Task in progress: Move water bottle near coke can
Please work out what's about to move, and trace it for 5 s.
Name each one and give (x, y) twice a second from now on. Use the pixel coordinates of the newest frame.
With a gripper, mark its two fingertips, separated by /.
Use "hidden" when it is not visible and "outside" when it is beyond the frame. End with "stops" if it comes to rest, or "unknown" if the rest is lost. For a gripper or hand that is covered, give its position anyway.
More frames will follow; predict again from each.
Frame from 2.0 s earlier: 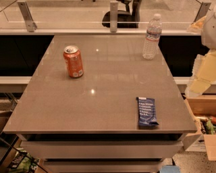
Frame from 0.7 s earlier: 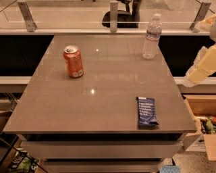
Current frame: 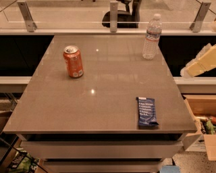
yellow-fingered robot gripper: (183, 73)/(211, 27) (175, 68)/(210, 29) (168, 62)/(206, 31) (162, 55)/(201, 29) (158, 51)/(196, 27) (156, 49)/(193, 27) (152, 47)/(188, 27) (148, 45)/(182, 28) (147, 43)/(178, 27) (146, 40)/(174, 24) (145, 37)/(170, 21)

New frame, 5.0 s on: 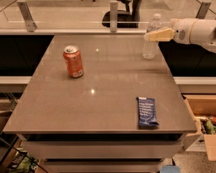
clear water bottle: (152, 38) (152, 38) (152, 38) (152, 38) (151, 38) (150, 36) (149, 33) (144, 32) (138, 32) (130, 36) (121, 41)
yellow-fingered robot gripper: (145, 37)/(170, 21) (145, 35)/(167, 21) (146, 32)/(159, 22) (147, 30)/(153, 24) (146, 30)/(152, 24) (144, 29)/(150, 23) (142, 26)/(148, 19) (137, 24)/(143, 18) (131, 25)/(137, 18) (122, 29)/(128, 22) (113, 34)/(118, 27)

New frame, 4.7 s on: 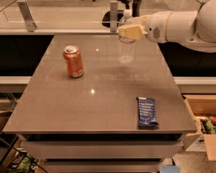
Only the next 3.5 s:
clear water bottle: (127, 38) (118, 42) (112, 45) (106, 47) (103, 50) (100, 54) (98, 55) (98, 55)
yellow-fingered robot gripper: (119, 30)/(125, 23) (109, 35)/(115, 28) (103, 38)/(108, 31) (97, 40)/(102, 33) (94, 43)/(99, 36) (91, 47)/(97, 40) (90, 49)/(96, 42) (90, 49)/(96, 42)

